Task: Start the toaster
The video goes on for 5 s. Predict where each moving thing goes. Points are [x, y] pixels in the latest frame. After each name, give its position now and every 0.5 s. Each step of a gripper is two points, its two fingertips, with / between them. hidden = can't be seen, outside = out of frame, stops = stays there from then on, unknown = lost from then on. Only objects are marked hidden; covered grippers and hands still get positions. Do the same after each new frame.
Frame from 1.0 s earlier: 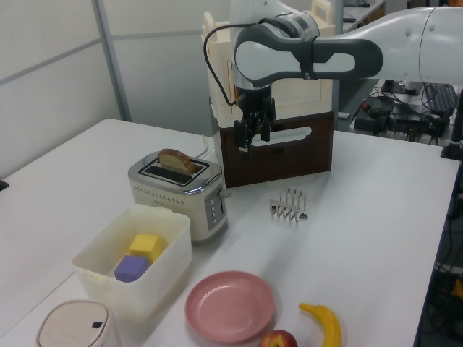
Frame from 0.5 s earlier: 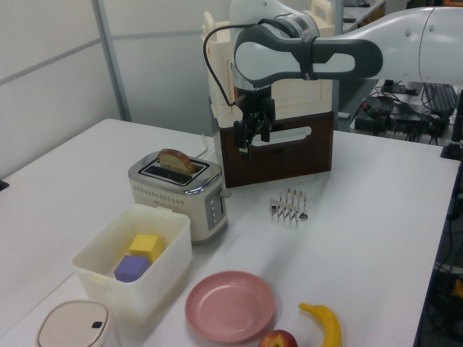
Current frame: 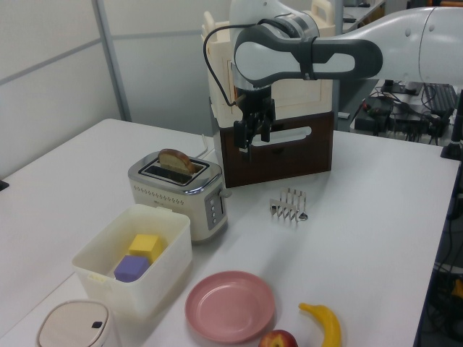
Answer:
toaster lever: [226, 194] [226, 194] [226, 194] [226, 194] [226, 194] [226, 194] [226, 194] [226, 197] [227, 206] [227, 211] [227, 211]
bread slice: [176, 165] [176, 165] [176, 165] [176, 165] [176, 165] [176, 165] [176, 165] [177, 168] [179, 174] stops
gripper: [265, 142]/[247, 159] [264, 144]/[248, 159] [260, 153]/[254, 159] [258, 158]/[257, 158] [253, 168]/[253, 168] [240, 180]/[240, 180] [235, 188]/[235, 188] [232, 192]/[232, 192] [230, 202]/[230, 202] [231, 208]/[231, 208] [231, 208]/[230, 208]

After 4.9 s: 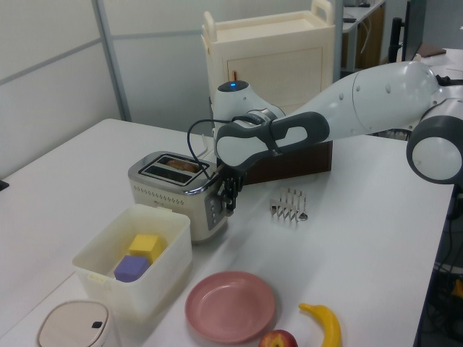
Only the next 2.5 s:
toaster lever: [227, 213] [226, 206] [224, 195] stops
bread slice: [180, 177] [179, 175] [175, 166] stops
gripper: [231, 208]/[231, 208] [227, 200]/[226, 200] [225, 180]/[224, 180] [232, 162]/[228, 165] [246, 139]/[228, 155] [258, 145]/[240, 162]

